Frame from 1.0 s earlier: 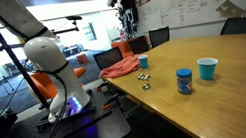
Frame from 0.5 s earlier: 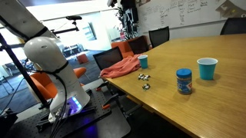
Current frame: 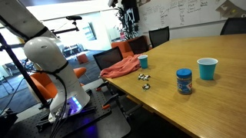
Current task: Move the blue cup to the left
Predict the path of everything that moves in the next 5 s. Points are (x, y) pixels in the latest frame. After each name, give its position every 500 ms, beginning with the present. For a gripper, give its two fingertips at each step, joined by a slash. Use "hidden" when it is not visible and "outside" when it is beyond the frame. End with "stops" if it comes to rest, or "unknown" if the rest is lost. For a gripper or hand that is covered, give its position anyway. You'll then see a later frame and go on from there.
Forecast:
blue plastic cup: (207, 69) (207, 69) (207, 68) (207, 68) (207, 68) (207, 68) (207, 68) (207, 68) (207, 68) (209, 67) (202, 62)
gripper: (137, 31)/(132, 32) (159, 29)/(154, 32) (194, 35)/(186, 35) (202, 37)/(194, 37) (208, 54)/(207, 46) (212, 59)/(215, 48) (210, 62)/(212, 53) (206, 67)/(208, 58) (209, 70)/(210, 63) (211, 66)/(211, 65) (205, 59)/(205, 59)

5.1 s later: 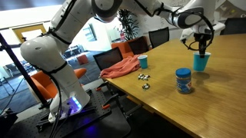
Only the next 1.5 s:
blue plastic cup: (201, 61) (192, 61) (183, 61) (174, 61)
gripper: (202, 58)/(202, 57) (184, 56)/(184, 56) (176, 56)/(175, 55) (174, 53)/(172, 50)

